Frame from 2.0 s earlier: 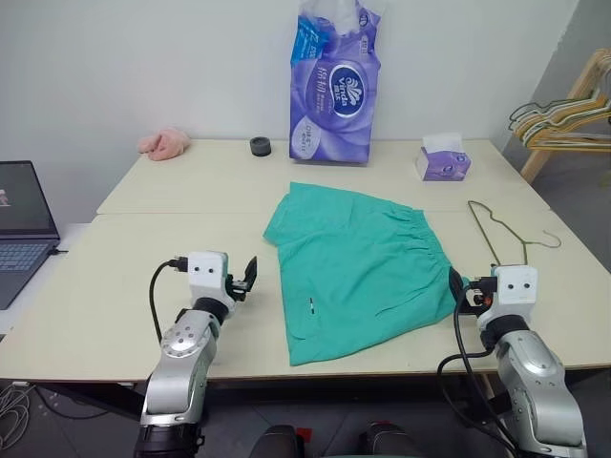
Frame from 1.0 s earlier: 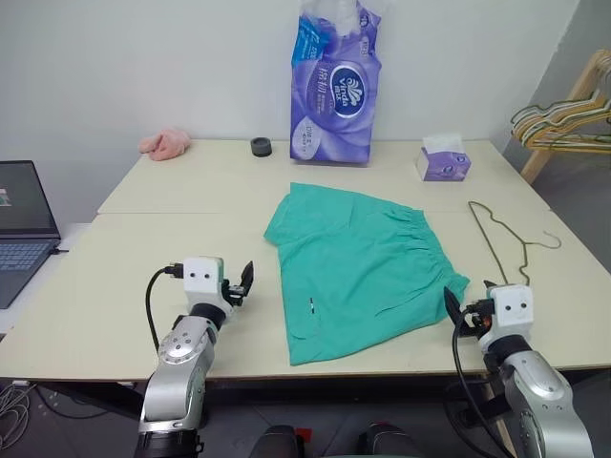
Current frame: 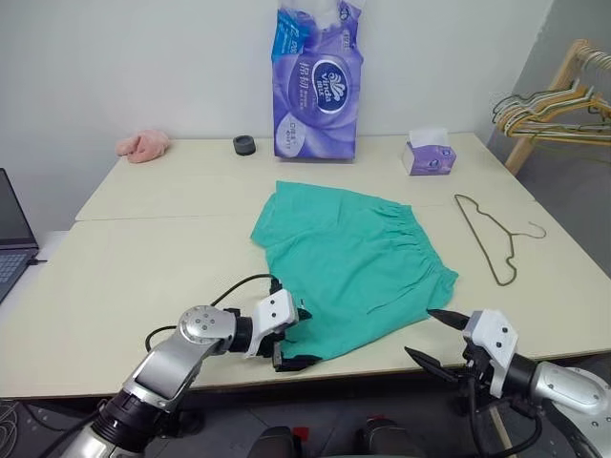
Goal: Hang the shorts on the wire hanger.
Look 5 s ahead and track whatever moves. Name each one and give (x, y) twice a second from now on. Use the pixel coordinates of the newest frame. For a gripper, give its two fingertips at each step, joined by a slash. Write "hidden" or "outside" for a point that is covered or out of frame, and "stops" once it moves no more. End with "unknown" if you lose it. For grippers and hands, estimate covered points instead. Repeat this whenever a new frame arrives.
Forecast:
green shorts: (346, 265) (347, 260) (345, 256) (343, 258) (340, 264) (344, 299) (344, 313) (347, 315) (341, 318) stops
olive green wire hanger: (494, 235) (494, 235) (491, 233) (492, 233) (492, 233) (492, 233) (492, 233) (495, 235) (483, 230) (473, 231) (459, 240)
left gripper: (312, 316)/(322, 359) (319, 321)/(320, 333) (312, 310)/(315, 318) (302, 319)/(307, 325) (289, 336)/(294, 341) (284, 387)/(288, 394) (296, 390)/(289, 431) (326, 293)/(337, 338) (341, 234)/(363, 270) (347, 236)/(367, 274) (346, 232)/(367, 269)
right gripper: (404, 347)/(427, 311) (430, 346)/(451, 310) (437, 307)/(443, 271) (430, 296)/(430, 273) (422, 302)/(423, 299) (439, 346)/(440, 343) (441, 363)/(428, 326) (459, 261)/(484, 234) (499, 248)/(520, 239) (487, 265)/(503, 260) (489, 274)/(493, 269)

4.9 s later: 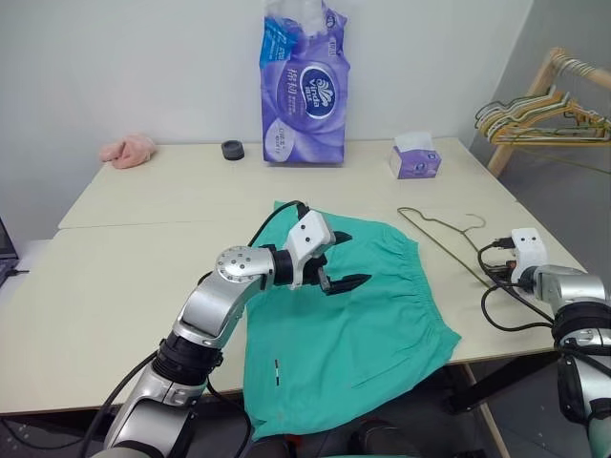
olive green wire hanger: (455, 241) (461, 233) (405, 212) (349, 229) (328, 232) (326, 229) (332, 234) (353, 250) (359, 260) (365, 269) (366, 267)
left gripper: (352, 238)/(372, 277) (317, 212)/(342, 238) (270, 186)/(294, 207) (275, 223)/(289, 251) (284, 254)/(292, 280) (289, 274)/(292, 282) (293, 273)/(295, 278) (303, 273)/(305, 278) (307, 276)/(309, 282) (312, 279)/(314, 285) (307, 250)/(313, 266)
right gripper: (485, 273)/(490, 268) (493, 268)/(498, 263) (461, 231)/(465, 225) (413, 226)/(416, 221) (394, 223)/(397, 219) (392, 222)/(395, 215) (390, 246)/(397, 224) (408, 265)/(418, 231) (408, 280)/(415, 258) (408, 295)/(412, 286) (409, 303)/(411, 298)

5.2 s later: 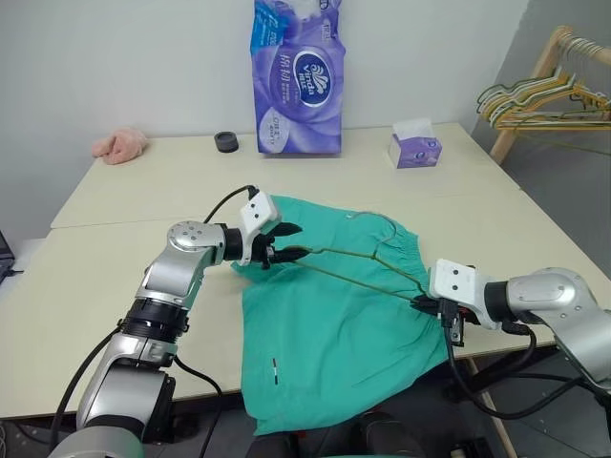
olive green wire hanger: (365, 263) (382, 272) (375, 278) (372, 285) (375, 285) (387, 271) (404, 263) (416, 251) (483, 284) (487, 303) (461, 285)
left gripper: (303, 229)/(310, 252) (317, 247)/(325, 264) (312, 265)/(319, 293) (315, 282)/(321, 317) (313, 271)/(322, 306) (297, 224)/(311, 257) (295, 231)/(309, 263) (300, 241)/(312, 274) (310, 245)/(319, 279) (313, 243)/(321, 279) (310, 237)/(319, 271)
right gripper: (410, 304)/(411, 300) (434, 327)/(436, 323) (429, 317)/(431, 312) (427, 307)/(429, 302) (431, 307)/(433, 303) (438, 320)/(440, 315) (440, 325)/(442, 321) (442, 321)/(444, 317) (500, 364)/(502, 360) (508, 388)/(511, 384) (484, 366)/(487, 362)

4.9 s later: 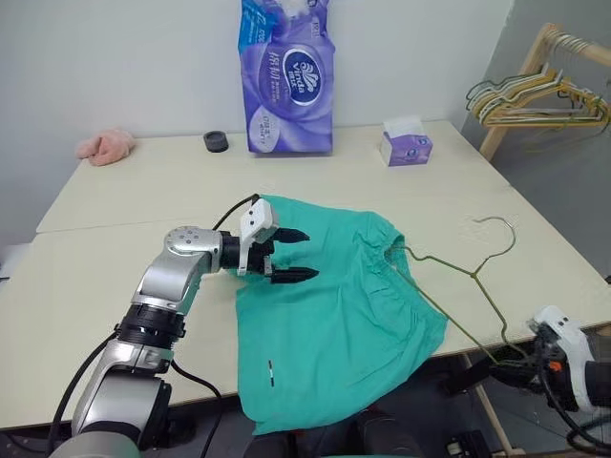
green shorts: (331, 314) (331, 314) (328, 308) (324, 306) (319, 313) stops
olive green wire hanger: (463, 288) (452, 270) (420, 244) (394, 232) (365, 255) (356, 264) (351, 268) (348, 268) (354, 260) (358, 241) (348, 231)
left gripper: (310, 239)/(319, 273) (309, 231)/(321, 265) (301, 204)/(317, 236) (292, 197)/(305, 232) (292, 209)/(294, 250) (303, 231)/(297, 272) (310, 251)/(304, 283) (305, 273)/(307, 278) (307, 280)/(309, 284) (311, 268)/(313, 273) (304, 262)/(306, 266)
right gripper: (488, 371)/(491, 366) (469, 346)/(471, 343) (433, 315)/(435, 311) (419, 294)/(421, 290) (410, 304)/(412, 300) (407, 304)/(409, 300) (405, 303)/(407, 298) (407, 303)/(409, 299) (412, 302)/(415, 288) (475, 302)/(493, 260) (402, 310)/(428, 290)

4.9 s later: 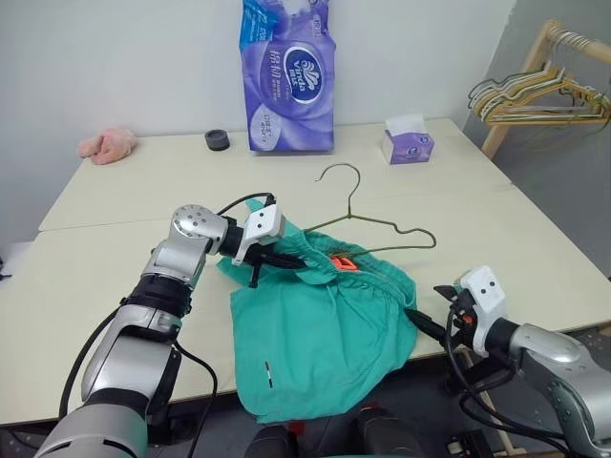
green shorts: (316, 315) (316, 315) (325, 312) (335, 314) (336, 313) (334, 317) (335, 319) (337, 321) (339, 321) (344, 318) (353, 310)
olive green wire hanger: (348, 231) (348, 232) (343, 236) (340, 252) (346, 253) (346, 259) (343, 266) (343, 276) (342, 280) (347, 277) (357, 272)
left gripper: (305, 261)/(306, 266) (304, 262)/(305, 267) (296, 270)/(298, 274) (288, 280)/(289, 285) (298, 276)/(299, 280) (296, 279)/(297, 284) (292, 284)/(293, 288) (290, 290)/(291, 294) (290, 291)/(291, 296) (298, 288)/(299, 293) (311, 285)/(312, 289)
right gripper: (404, 310)/(433, 287) (397, 312)/(409, 302) (418, 293)/(421, 289) (427, 288)/(429, 284) (430, 296)/(432, 292) (430, 317)/(432, 313) (433, 325)/(436, 321) (440, 325)/(442, 321) (436, 322)/(439, 318) (427, 300)/(429, 296) (406, 281)/(408, 277)

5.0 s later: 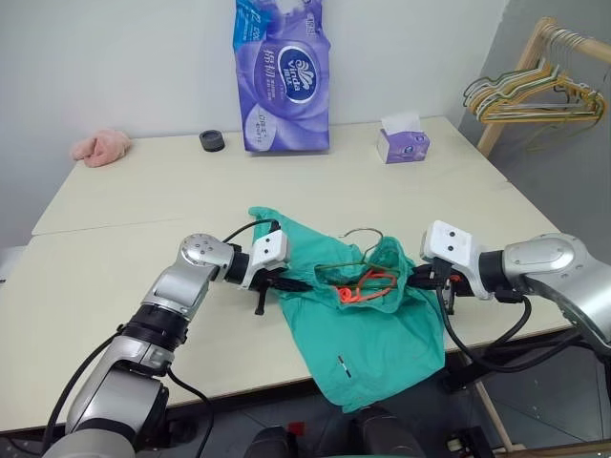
green shorts: (353, 310) (358, 311) (361, 313) (364, 314) (370, 314) (377, 315) stops
olive green wire hanger: (357, 272) (366, 277) (368, 281) (370, 281) (376, 275) (383, 275) (384, 274) (386, 276) (384, 282) stops
left gripper: (311, 285)/(312, 289) (319, 290)/(320, 294) (319, 294)/(320, 298) (323, 294)/(324, 298) (310, 264)/(316, 290) (307, 261)/(310, 288) (309, 278)/(312, 287) (312, 279)/(314, 283) (308, 268)/(309, 285) (300, 277)/(301, 297) (301, 283)/(302, 292)
right gripper: (406, 281)/(408, 277) (430, 316)/(439, 273) (421, 311)/(428, 289) (417, 300)/(419, 294) (428, 300)/(429, 295) (438, 302)/(440, 297) (442, 302)/(444, 298) (445, 315)/(447, 311) (444, 322)/(445, 317) stops

